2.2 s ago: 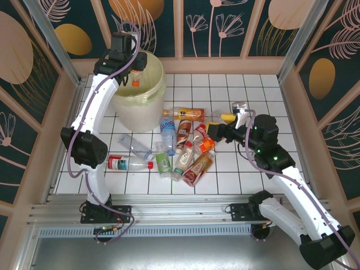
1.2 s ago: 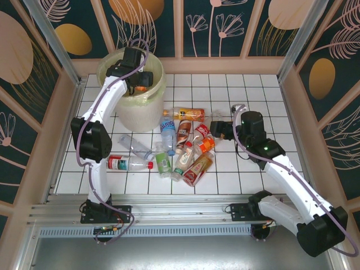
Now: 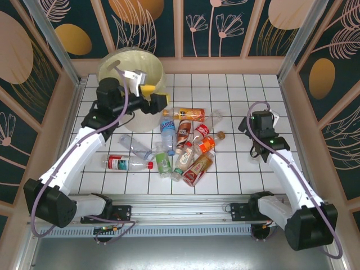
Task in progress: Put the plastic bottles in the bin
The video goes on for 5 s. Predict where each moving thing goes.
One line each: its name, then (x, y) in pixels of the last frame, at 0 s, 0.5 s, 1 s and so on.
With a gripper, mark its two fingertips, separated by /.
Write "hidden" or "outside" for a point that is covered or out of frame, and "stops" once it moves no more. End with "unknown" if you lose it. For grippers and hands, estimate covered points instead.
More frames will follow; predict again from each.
clear bottle with green neck band: (255, 147) (255, 147) (254, 146) (251, 141) (246, 132) (222, 120) (209, 117) (200, 117) (191, 108) (180, 92) (160, 72)
robot's left gripper: (155, 88)/(169, 95) (181, 104)/(190, 114) (183, 106)/(192, 115) (183, 108)/(193, 116) (185, 107)/(195, 112) (189, 104)/(197, 107) (195, 103)/(197, 110) (199, 107)/(198, 112) (198, 107)/(198, 110) (180, 86)/(184, 89) (150, 56)/(160, 58)
robot's right gripper: (247, 123)/(267, 133) (250, 135)/(266, 145) (246, 138)/(259, 146) (245, 140)/(257, 147) (242, 132)/(253, 138) (215, 119)/(222, 120) (202, 118)/(205, 117) (195, 122)/(196, 120) (195, 122)/(196, 119) (200, 124)/(206, 116) (206, 124)/(216, 113)

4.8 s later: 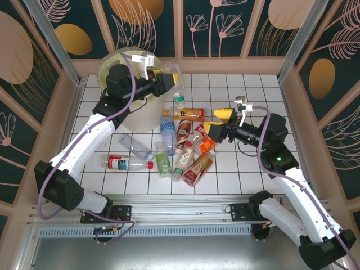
clear bottle with green neck band: (174, 83) (142, 56) (136, 68) (136, 75) hidden hidden hidden hidden hidden hidden hidden
robot's left gripper: (169, 72)/(176, 74) (133, 45)/(145, 47) (128, 56)/(139, 57) (135, 76)/(145, 77) (133, 79)/(151, 80) (124, 69)/(145, 71) (153, 107)/(169, 113) (161, 119)/(175, 124) (153, 146)/(168, 147) (154, 154)/(171, 152) (155, 158)/(170, 157)
robot's right gripper: (205, 123)/(214, 113) (206, 123)/(217, 112) (206, 122)/(217, 112) (205, 123)/(217, 115) (205, 121)/(218, 115) (209, 121)/(224, 118) (211, 123)/(227, 121) (208, 129)/(226, 126) (199, 138)/(217, 132) (202, 139)/(220, 134) (205, 137)/(224, 133)

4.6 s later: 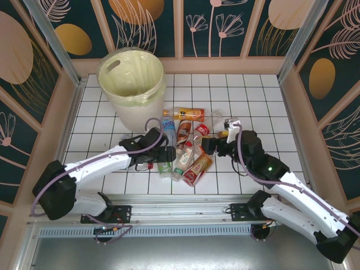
bottle with green label: (163, 161) (164, 161) (164, 159) (162, 155) (172, 137) (172, 87) (162, 80) (148, 80) (139, 80) hidden hidden
robot's left gripper: (155, 155)/(172, 154) (156, 160)/(170, 159) (158, 160)/(170, 160) (155, 157)/(166, 157) (166, 140)/(176, 142) (169, 87)/(181, 88) (133, 59)/(147, 59) (127, 65)/(139, 66) (133, 82)/(149, 83) (123, 75)/(145, 76) (143, 97)/(163, 105)
robot's right gripper: (204, 138)/(222, 133) (205, 137)/(224, 133) (205, 137)/(224, 133) (206, 137)/(224, 133) (208, 140)/(224, 133) (213, 151)/(224, 136) (216, 152)/(227, 136) (218, 151)/(230, 137) (227, 141)/(244, 135) (229, 142)/(246, 137) (225, 149)/(240, 141)

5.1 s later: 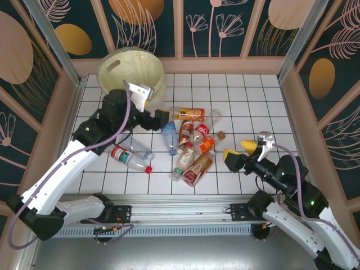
clear tea bottle with cream label: (183, 163) (183, 163) (183, 163) (186, 163) (187, 162) (186, 156) (189, 131) (171, 88) (144, 62) (140, 74) (137, 85)
robot's left gripper: (148, 102)/(167, 111) (176, 141)/(191, 149) (177, 155)/(191, 161) (180, 157)/(193, 163) (181, 159)/(193, 163) (181, 153)/(190, 157) (186, 130)/(196, 133) (161, 71)/(174, 70) (128, 57)/(141, 55) (136, 72)/(148, 71) (131, 77)/(151, 75)
robot's right gripper: (224, 149)/(240, 142) (224, 151)/(240, 144) (223, 152)/(238, 144) (223, 152)/(239, 144) (223, 152)/(239, 144) (222, 152)/(238, 145) (228, 156)/(241, 144) (230, 156)/(243, 144) (231, 154)/(245, 143) (231, 153)/(245, 143) (231, 150)/(246, 142)

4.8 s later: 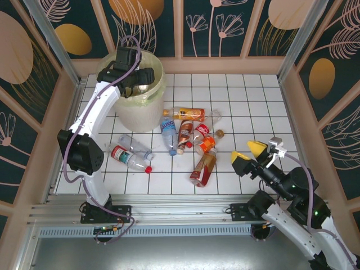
clear tea bottle with cream label: (141, 80) (130, 94) hidden hidden (129, 96) stops
bottle with red and gold label: (204, 169) (204, 169) (204, 169) (204, 169) (204, 169) (204, 169) (202, 167) (207, 160) (209, 155) (211, 155) (212, 156)
robot's left gripper: (134, 76)/(149, 75) (124, 71)/(146, 70) (133, 93)/(150, 97) (158, 132)/(172, 138) (164, 136)/(176, 142) (166, 138)/(178, 143) (167, 140)/(180, 146) (176, 151)/(188, 157) (195, 160)/(209, 166) (204, 162)/(214, 166) (205, 163)/(214, 166)
robot's right gripper: (232, 151)/(246, 142) (231, 146)/(247, 141) (223, 140)/(241, 144) (216, 149)/(231, 155) (207, 156)/(221, 162) (203, 157)/(216, 163) (201, 157)/(211, 162) (206, 153)/(216, 157) (208, 146)/(218, 149) (210, 147)/(221, 150) (209, 146)/(223, 150)

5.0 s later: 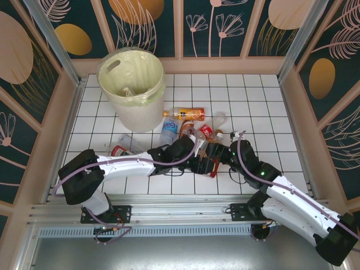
bottle with red and gold label: (212, 156) (212, 150) (203, 125) (177, 75) (150, 58) (140, 65) (139, 82) (137, 92) hidden hidden (140, 96)
robot's left gripper: (205, 163)/(214, 166) (208, 154)/(216, 157) (197, 131)/(206, 133) (172, 85)/(183, 87) (135, 61)/(148, 60) (133, 80)/(145, 82) (132, 81)/(148, 85) (136, 79)/(152, 83) (149, 93)/(165, 99) (173, 129)/(188, 139) (184, 152)/(198, 164)
robot's right gripper: (209, 146)/(223, 150) (219, 141)/(235, 144) (223, 143)/(240, 140) (221, 150)/(236, 141) (221, 150)/(236, 141) (221, 150)/(237, 141) (222, 150)/(238, 141) (222, 148)/(238, 140) (223, 136)/(241, 138) (222, 133)/(235, 138) (216, 137)/(227, 143)

